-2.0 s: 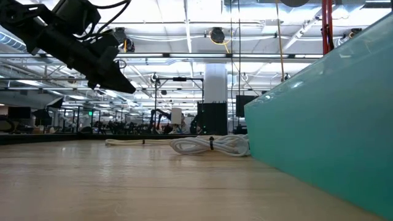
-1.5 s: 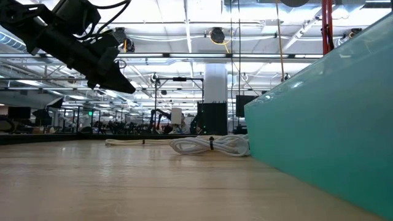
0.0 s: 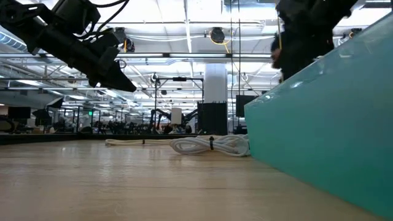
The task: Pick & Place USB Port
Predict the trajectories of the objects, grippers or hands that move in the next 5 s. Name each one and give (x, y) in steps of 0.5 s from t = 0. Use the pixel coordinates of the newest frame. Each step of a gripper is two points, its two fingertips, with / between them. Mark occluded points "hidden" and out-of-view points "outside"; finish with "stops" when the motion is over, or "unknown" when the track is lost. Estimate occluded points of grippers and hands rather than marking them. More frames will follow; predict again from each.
robot's left gripper: (135, 89)/(136, 89) (135, 90)/(136, 89) (134, 90)/(135, 90) (134, 91)/(135, 90) (134, 91)/(135, 90) (132, 94)/(134, 93) (131, 95)/(132, 95) (131, 95)/(132, 95) (129, 99)/(130, 98) (134, 91)/(136, 90) (140, 75)/(142, 74)
robot's right gripper: (275, 71)/(279, 74) (251, 97)/(254, 101) (244, 116)/(247, 119) (245, 127)/(246, 129) (253, 129)/(253, 131) (248, 131)/(249, 132) (248, 153)/(249, 153) (251, 147)/(251, 147) (286, 96)/(287, 96) (333, 88)/(334, 89) outside

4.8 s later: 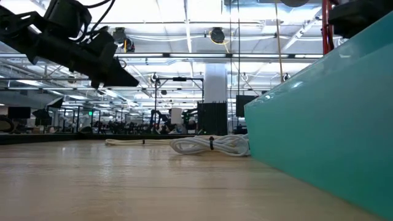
robot's left gripper: (137, 84)/(139, 83) (139, 76)/(141, 75) (140, 77)/(141, 75) (138, 81)/(139, 79) (136, 83)/(138, 82) (136, 85)/(137, 84) (137, 83)/(138, 82) (136, 85)/(137, 84) (133, 90)/(135, 89) (138, 86)/(139, 85) (182, 80)/(182, 78)
robot's right gripper: (364, 87)/(365, 87) outside outside outside outside (360, 56)/(369, 62) (308, 79)/(316, 78) (263, 100)/(268, 99) (238, 120)/(242, 122) (234, 128)/(237, 130) (239, 131)/(243, 130)

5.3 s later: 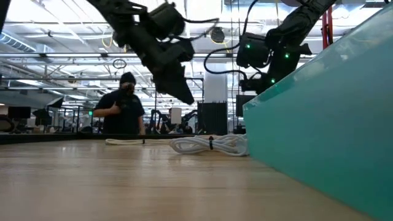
tan coiled cable: (209, 141) (209, 141) (209, 141) (209, 140) (204, 136) (190, 112) (180, 77) (170, 42) (166, 14) (181, 15) (190, 20)
robot's left gripper: (190, 103)/(191, 101) (205, 118)/(207, 117) (200, 132)/(207, 131) (198, 138)/(205, 138) (200, 145)/(202, 146) (183, 92)/(184, 93) (156, 47)/(157, 47) (147, 33)/(148, 33) (153, 19)/(154, 18) (171, 19)/(172, 18) (174, 20)/(175, 19)
robot's right gripper: (257, 134)/(261, 132) (272, 144)/(276, 141) (269, 144)/(274, 140) (267, 143)/(272, 140) (264, 142)/(269, 140) (252, 141)/(257, 140) (214, 111)/(218, 112) (189, 36)/(192, 40) (196, 5)/(197, 11) (195, 6)/(196, 12) (200, 18)/(205, 22)

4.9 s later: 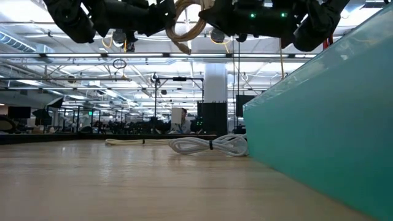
tan coiled cable: (187, 22) (201, 14) (201, 12) (201, 13) (198, 20) (195, 27) (193, 27) (190, 28) (188, 28) (195, 36) (238, 26)
robot's left gripper: (173, 22)/(174, 21) outside outside outside (183, 10)/(183, 10) (179, 14)/(180, 14) (175, 16)/(176, 16) (172, 17)/(173, 17) (171, 18)/(172, 18) (160, 26)/(165, 29) (145, 36)/(150, 39)
robot's right gripper: (200, 18)/(204, 22) (204, 20)/(208, 22) (205, 22)/(208, 23) (205, 30)/(209, 31) (202, 42)/(209, 43) (196, 41)/(207, 42) (197, 42)/(206, 42) (199, 42)/(206, 42) (203, 41)/(205, 41) (207, 42)/(209, 42) (228, 33)/(229, 33)

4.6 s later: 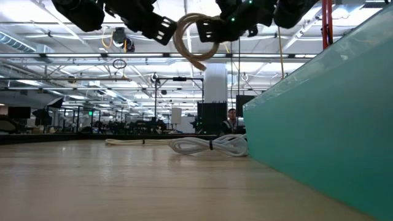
tan coiled cable: (196, 39) (248, 23) (300, 8) (315, 9) (314, 25) hidden (310, 77) (310, 83) (305, 80) (299, 80) (295, 83)
robot's left gripper: (154, 30)/(159, 33) (144, 38)/(149, 41) (145, 39)/(150, 41) (147, 43)/(152, 46) (149, 43)/(153, 46) stops
robot's right gripper: (211, 41)/(212, 41) (234, 27)/(235, 28) (292, 27)/(294, 29) (349, 38)/(350, 42) (341, 68)/(342, 71) (364, 120)/(366, 122) (354, 130)/(356, 132) (356, 125)/(361, 129) (347, 100)/(355, 111) (312, 95)/(327, 114) (299, 73)/(315, 95)

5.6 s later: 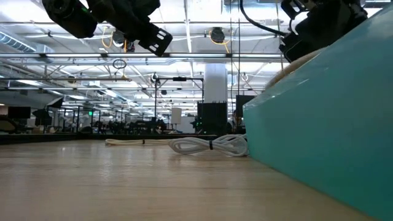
white bundled cable: (211, 145) (211, 145) (211, 145) (211, 145) (205, 145) (201, 145) stops
robot's left gripper: (152, 38)/(156, 41) (152, 38)/(157, 41) (154, 36)/(158, 39) (153, 34)/(158, 37) (154, 32)/(158, 35) (154, 33)/(158, 35) (154, 34)/(158, 36) (153, 35)/(158, 38) (153, 35)/(157, 38) (146, 41)/(151, 44) (140, 53)/(141, 53)
robot's right gripper: (318, 63)/(336, 83) (315, 53)/(330, 74) (383, 54)/outside (390, 44)/outside (375, 100)/(377, 103) (363, 67)/(363, 67) (273, 51)/(273, 51) (285, 135)/(285, 135) (291, 133)/(291, 133) (261, 93)/(261, 93) (258, 96)/(258, 96)

